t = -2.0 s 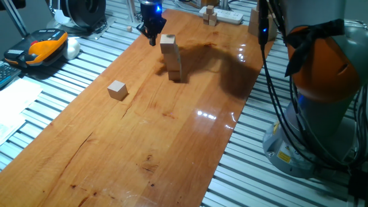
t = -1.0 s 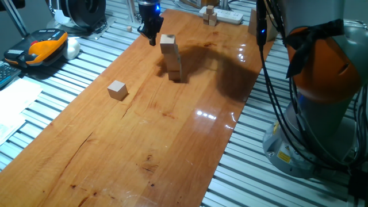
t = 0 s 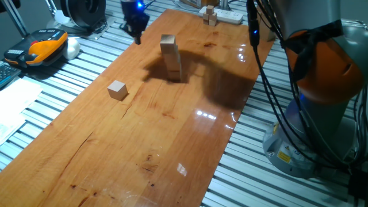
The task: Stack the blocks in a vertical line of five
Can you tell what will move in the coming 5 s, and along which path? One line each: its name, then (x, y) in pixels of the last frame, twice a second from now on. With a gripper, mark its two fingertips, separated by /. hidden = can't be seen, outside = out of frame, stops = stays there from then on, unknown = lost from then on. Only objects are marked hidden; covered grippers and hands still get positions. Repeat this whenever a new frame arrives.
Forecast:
gripper: (139, 43)/(139, 43) (128, 47)/(128, 47) (120, 57)/(120, 57) (117, 62)/(117, 62) (116, 65)/(116, 65) (115, 68)/(115, 68) (114, 71)/(116, 70) (112, 75)/(117, 70) (109, 78)/(119, 68) (108, 82)/(119, 70) (106, 85)/(120, 70)

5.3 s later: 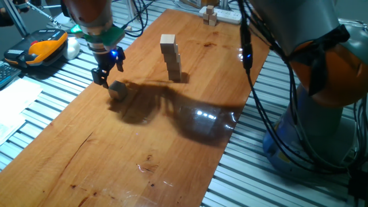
gripper: (106, 86)/(120, 70) (106, 87)/(119, 72) (106, 89)/(120, 74) (107, 91)/(121, 76) (107, 92)/(121, 77) (110, 93)/(121, 80) (112, 94)/(122, 82) (111, 93)/(122, 81) (111, 92)/(122, 80) (111, 92)/(122, 81) (111, 91)/(120, 82)

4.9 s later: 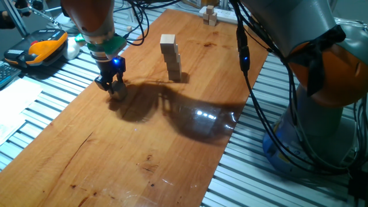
wooden cube: (117, 90) (117, 90) (117, 87) (116, 81) (116, 74) (119, 65) (127, 57) (133, 54) (134, 50) (137, 44) (143, 40)
gripper: (111, 91)/(120, 81) (112, 91)/(120, 83) (112, 89)/(119, 82) (110, 82)/(117, 75) (109, 75)/(117, 69) (113, 64)/(123, 58) (119, 57)/(130, 52) (126, 53)/(138, 49) (125, 49)/(138, 46) (129, 43)/(142, 40) (134, 38)/(148, 35)

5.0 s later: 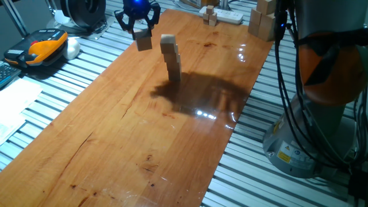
wooden cube: (143, 40) (148, 39) (150, 38) (151, 37) (154, 37) (154, 37) (154, 37) (154, 37) (154, 37) (154, 37) (156, 34)
gripper: (134, 38)/(148, 35) (140, 36)/(154, 34) (143, 35)/(157, 34) (144, 35)/(158, 33) (148, 34)/(161, 33) stops

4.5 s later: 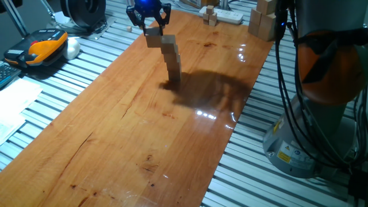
wooden cube: (154, 37) (156, 34) (159, 31) (162, 29) (164, 29) (165, 28) stops
gripper: (148, 34)/(161, 33) (148, 34)/(161, 33) (150, 31)/(164, 30) (157, 26)/(170, 24) (159, 25)/(172, 25) stops

